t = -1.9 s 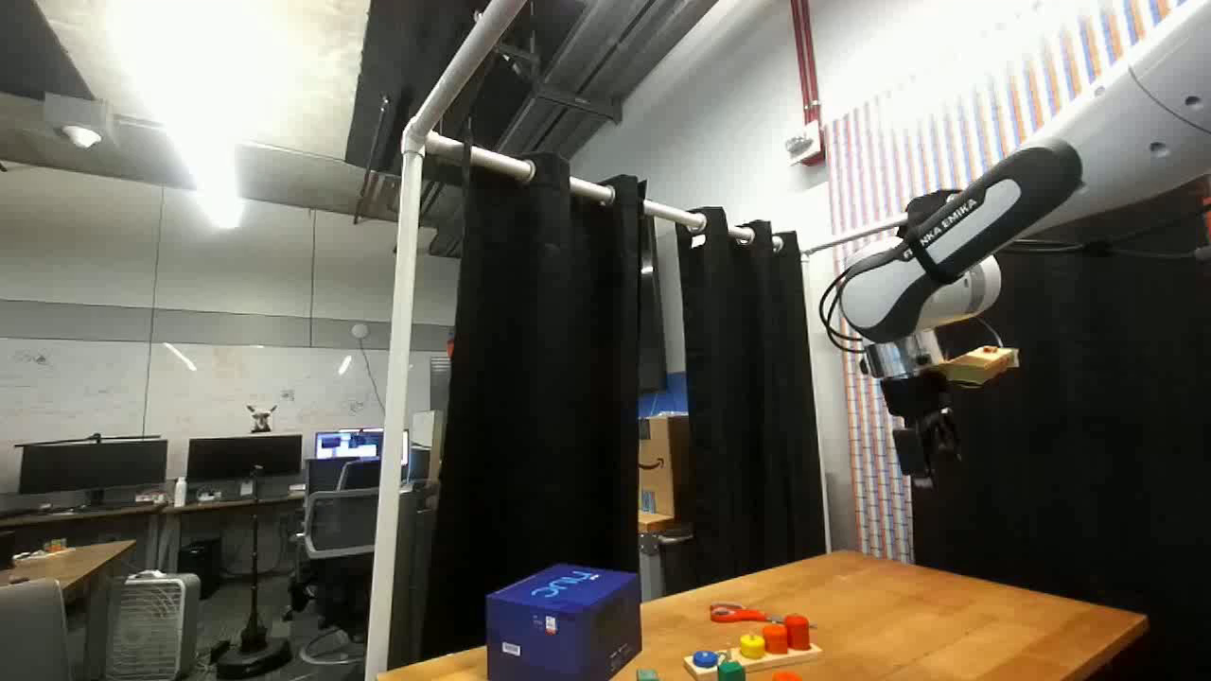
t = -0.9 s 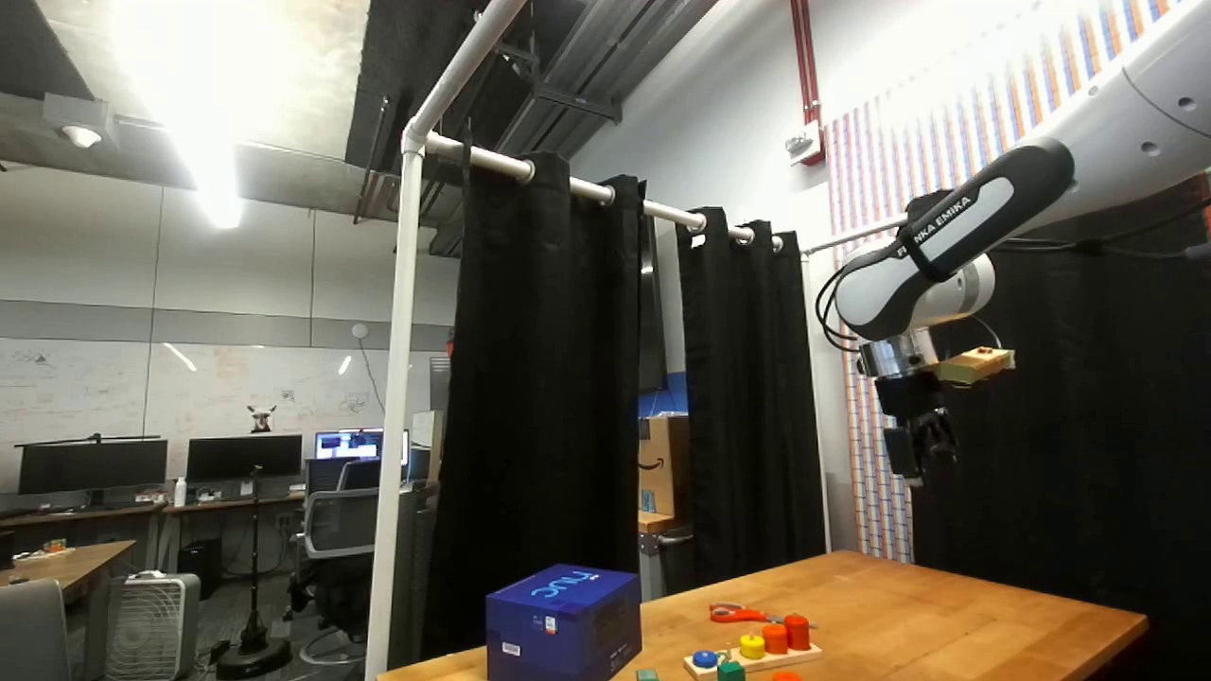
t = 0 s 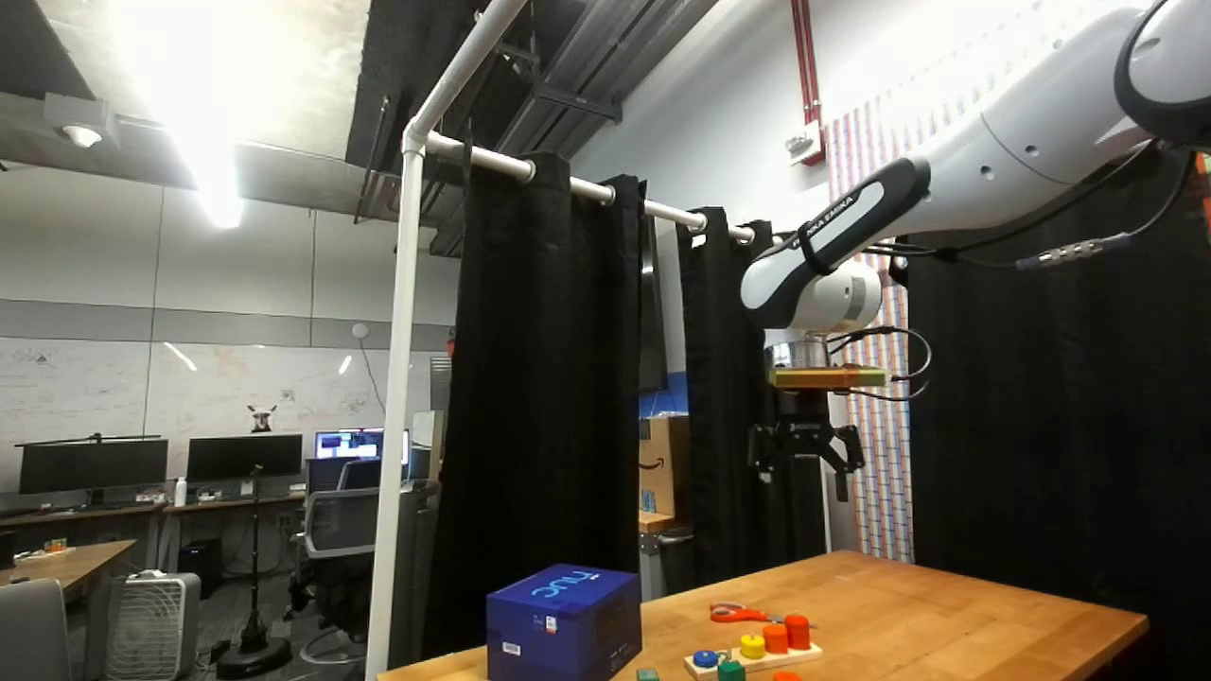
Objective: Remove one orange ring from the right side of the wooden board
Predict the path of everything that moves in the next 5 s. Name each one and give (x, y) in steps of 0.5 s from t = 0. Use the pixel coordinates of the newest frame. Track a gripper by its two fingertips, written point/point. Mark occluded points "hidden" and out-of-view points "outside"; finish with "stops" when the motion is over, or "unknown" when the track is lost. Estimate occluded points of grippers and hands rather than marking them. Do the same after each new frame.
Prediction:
gripper: (842, 501)/(780, 502) (834, 527)/(770, 522) (792, 545)/(742, 534) (765, 566)/(734, 551) (763, 576)/(747, 561) (782, 595)/(767, 579) (800, 611)/(783, 594) (809, 622)/(791, 605) (810, 628)/(792, 611) stops

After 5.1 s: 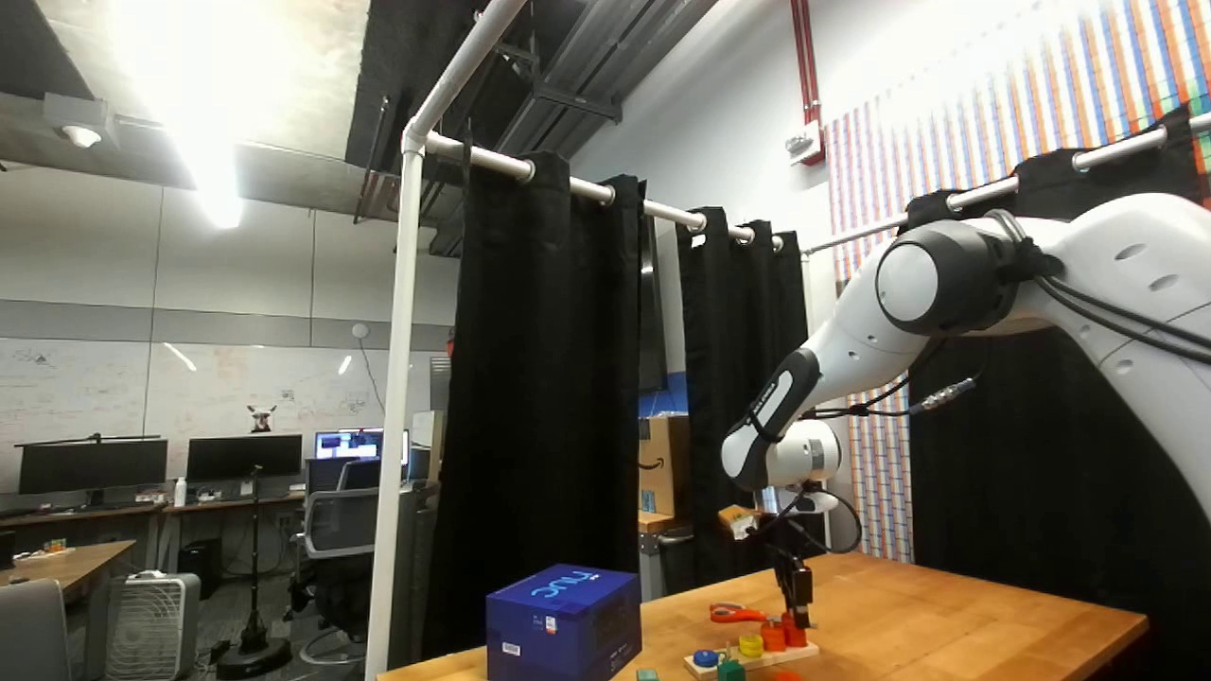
orange ring: (795, 619) (788, 611) (785, 596) (800, 614) (825, 645) (835, 658) (836, 667) stops
gripper: (804, 627)/(796, 618) (798, 619)/(790, 610) (792, 602)/(784, 593) (812, 624)/(802, 615) (837, 655)/(826, 644) (847, 667)/(837, 655) (851, 671)/(833, 651) (853, 659)/(829, 632) (872, 588)/(831, 566) (921, 519)/(850, 511) (945, 494)/(859, 499)

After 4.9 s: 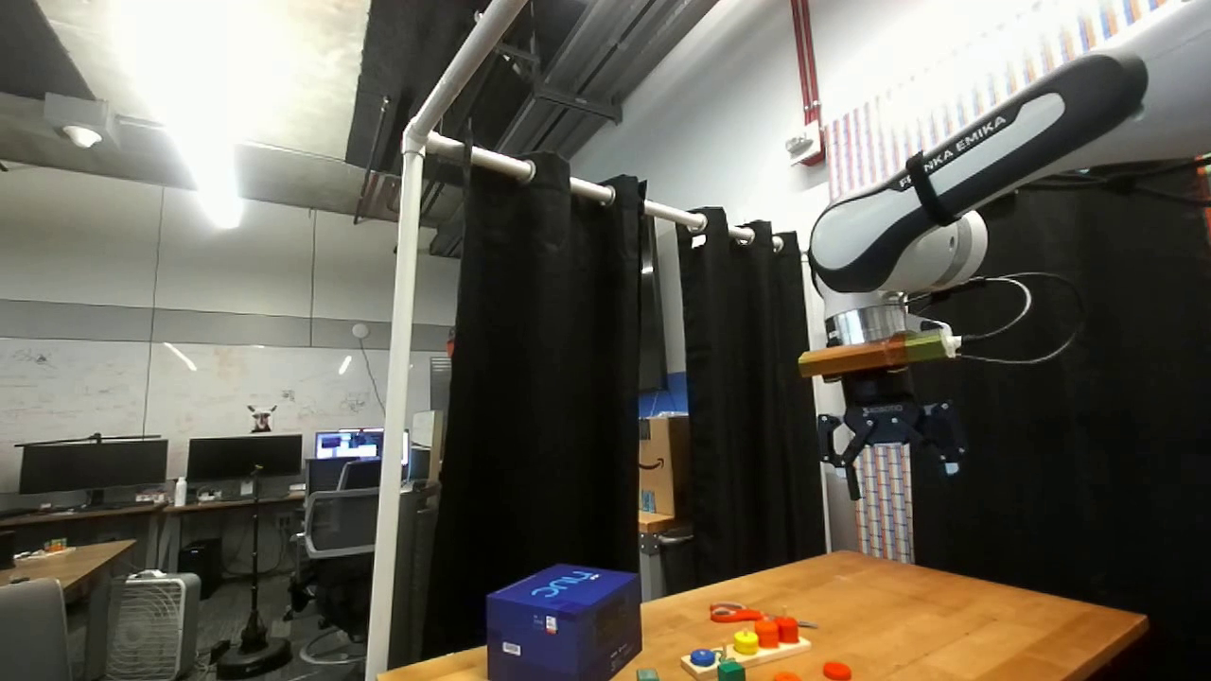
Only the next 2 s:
gripper: (946, 497)/(861, 499) (933, 500)/(847, 512) (936, 511)/(864, 532) (929, 498)/(884, 524) (899, 474)/(873, 488)

